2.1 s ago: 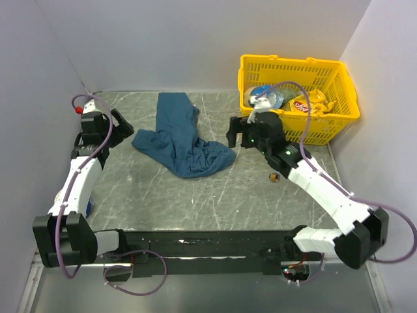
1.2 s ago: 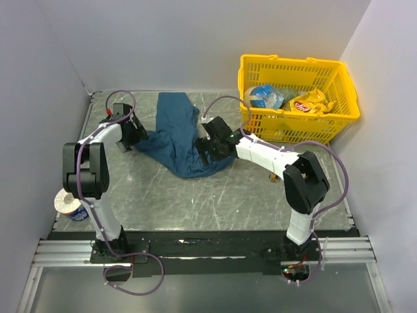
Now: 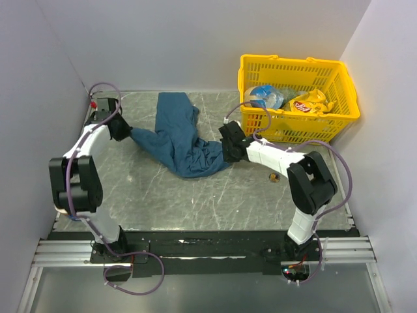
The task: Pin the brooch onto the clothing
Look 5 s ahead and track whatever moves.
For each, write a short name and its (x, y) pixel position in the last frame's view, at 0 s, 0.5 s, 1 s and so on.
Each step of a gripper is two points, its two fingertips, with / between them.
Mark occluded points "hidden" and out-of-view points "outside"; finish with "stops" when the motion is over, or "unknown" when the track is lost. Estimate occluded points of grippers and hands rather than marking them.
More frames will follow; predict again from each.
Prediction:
blue T-shirt: (181, 140) (176, 140) (172, 140) (172, 136) (180, 129) (173, 138) (176, 115) (185, 88) (182, 151) (180, 170) (179, 173)
robot's left gripper: (130, 134)/(130, 134) (116, 117)/(116, 117) (117, 125)/(117, 125) (111, 110)/(111, 110) (79, 77)/(79, 77) (85, 65)/(85, 65) (93, 38)/(93, 38) (78, 29)/(78, 29) (105, 123)/(105, 123) (107, 149)/(125, 135) (171, 172)/(171, 172)
robot's right gripper: (229, 159)/(229, 159) (221, 154)/(230, 154) (215, 165)/(217, 165) (218, 144)/(218, 144) (242, 119)/(242, 119) (239, 113)/(239, 113) (217, 61)/(217, 61) (241, 52)/(241, 52) (225, 178)/(225, 178) (223, 198)/(223, 198) (220, 199)/(220, 199)

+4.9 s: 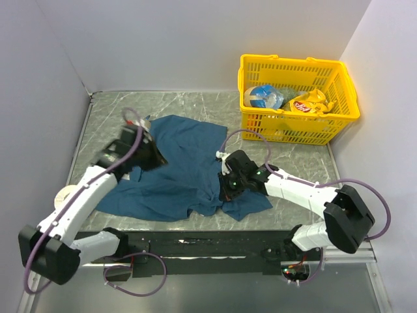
blue T-shirt: (179, 173) (179, 173) (179, 174) (179, 177) (179, 177) (179, 177) (179, 177) (179, 177) (179, 177) (179, 171) (177, 154)
robot's left gripper: (167, 163)/(167, 163) (184, 202)/(184, 202) (179, 215)/(179, 215) (161, 217)/(161, 217) (145, 159)/(163, 148) (134, 132)/(151, 123) (135, 122)/(147, 117) (143, 120)/(146, 119) (145, 121)/(145, 121) (136, 98)/(136, 98) (126, 69)/(126, 69)
robot's right gripper: (220, 199)/(220, 199) (221, 201)/(221, 201) (224, 207)/(224, 207) (219, 218)/(229, 212) (194, 173)/(210, 164) (203, 137)/(221, 135) (206, 143)/(222, 141) (214, 137)/(227, 137) (218, 139)/(218, 139) (217, 120)/(217, 120) (211, 92)/(211, 92)

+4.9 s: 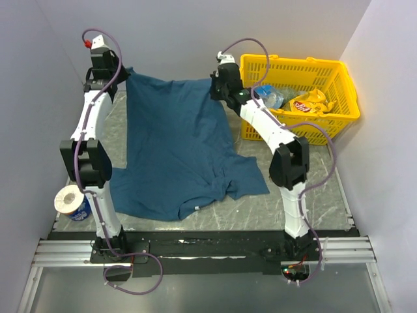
blue T-shirt: (177, 153) (179, 158) (179, 158) (179, 158) (179, 158) (179, 158) (178, 159) (178, 162) (180, 168) stops
robot's left gripper: (127, 71)/(127, 71) (127, 90)/(142, 80) (145, 107)/(163, 98) (179, 171)/(195, 170) (184, 201)/(199, 202) (183, 209)/(190, 209) (186, 210)/(186, 210) (176, 217)/(176, 217) (163, 211)/(176, 210) (146, 180)/(148, 179) (138, 143)/(138, 143)
robot's right gripper: (212, 92)/(212, 92) (203, 98)/(220, 96) (210, 112)/(231, 110) (213, 171)/(232, 166) (213, 199)/(226, 197) (209, 197)/(222, 196) (216, 193)/(216, 193) (219, 215)/(219, 215) (210, 219)/(223, 212) (243, 186)/(243, 186) (252, 186)/(252, 186)

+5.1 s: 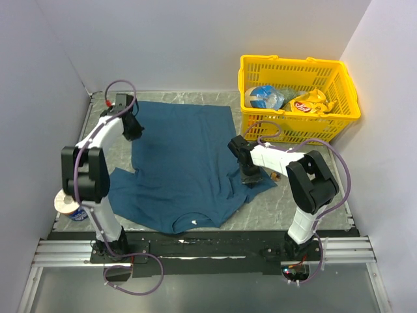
robot's left gripper: (138, 137)/(138, 137) (138, 127)/(138, 127) (139, 125)/(139, 125) (137, 123)/(137, 123) (140, 117)/(140, 117) (149, 91)/(149, 91) (168, 163)/(168, 163) (164, 171)/(164, 171) (161, 167)/(167, 164) (167, 152)/(185, 148) (171, 152)/(188, 150)
robot's right gripper: (253, 186)/(253, 186) (264, 193)/(264, 193) (269, 185)/(269, 185) (267, 180)/(267, 180) (262, 179)/(262, 179) (238, 183)/(238, 183) (222, 200)/(222, 200) (226, 213)/(226, 213) (230, 178)/(231, 178) (249, 172)/(268, 178) (271, 168)/(287, 180)

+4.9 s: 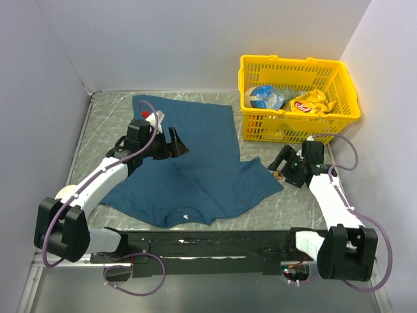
robot's left gripper: (171, 152)/(188, 150) (174, 153)/(190, 151) (195, 155)/(210, 156) (246, 164)/(256, 167) (267, 169)/(273, 171) (268, 178)/(270, 179) stops
robot's right gripper: (269, 168)/(285, 179) (277, 175)/(290, 187) (280, 175)/(287, 182) (280, 171)/(285, 177) (279, 170)/(283, 174) (279, 170)/(282, 173) (276, 168)/(278, 170) (274, 167)/(276, 169) (268, 168)/(271, 170) (268, 166)/(275, 173) (275, 173)/(275, 173)

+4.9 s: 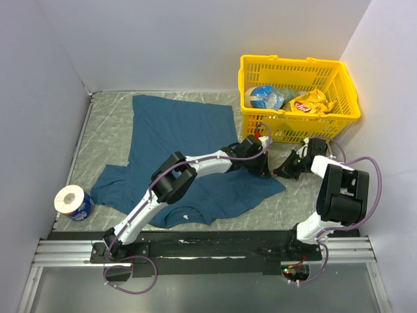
small round brooch: (274, 173) (274, 160) (261, 150) (230, 146) (209, 141) (201, 134) (201, 136) (201, 138) (198, 141) stops
robot's left gripper: (269, 177)/(269, 177) (262, 176)/(270, 178) (233, 155)/(246, 159) (200, 142)/(211, 143) (184, 136)/(194, 134) (188, 138)/(193, 135) (191, 140)/(195, 136) (191, 140)/(194, 136) (193, 139)/(194, 137) (195, 141)/(195, 140) (194, 136)/(194, 136)
robot's right gripper: (274, 173)/(274, 173) (285, 163)/(285, 163) (261, 148)/(261, 148) (222, 147)/(222, 147) (205, 137)/(205, 137) (200, 134)/(200, 134) (199, 135)/(199, 135) (199, 138)/(199, 138) (196, 142)/(196, 142) (196, 141)/(196, 141) (196, 150)/(204, 132)

